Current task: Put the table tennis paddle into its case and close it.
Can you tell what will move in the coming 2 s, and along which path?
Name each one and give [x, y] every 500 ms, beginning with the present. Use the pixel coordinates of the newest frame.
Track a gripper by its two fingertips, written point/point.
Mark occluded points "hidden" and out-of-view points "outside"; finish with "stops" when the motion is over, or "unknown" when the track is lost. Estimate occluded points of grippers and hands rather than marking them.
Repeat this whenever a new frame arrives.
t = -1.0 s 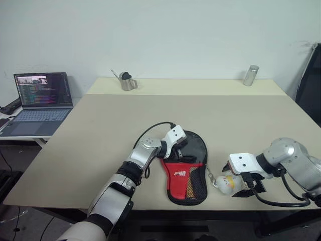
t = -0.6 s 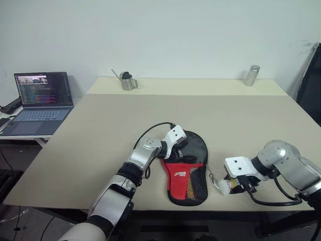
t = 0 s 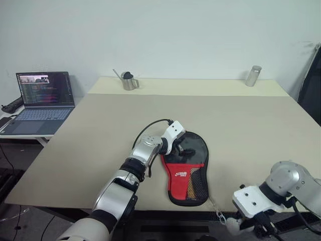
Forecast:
white plush zipper charm: [238, 225] [232, 207] [228, 180] [230, 181] [231, 182]
left gripper: [194, 151]/[195, 153] [193, 150]/[194, 152] [188, 151]/[189, 153] [139, 131]/[146, 149] [97, 133]/[103, 152]
right gripper: [235, 219]/[239, 229] [228, 200]/[233, 209] [222, 172]/[228, 189] [250, 151]/[258, 174] [275, 139]/[279, 161]

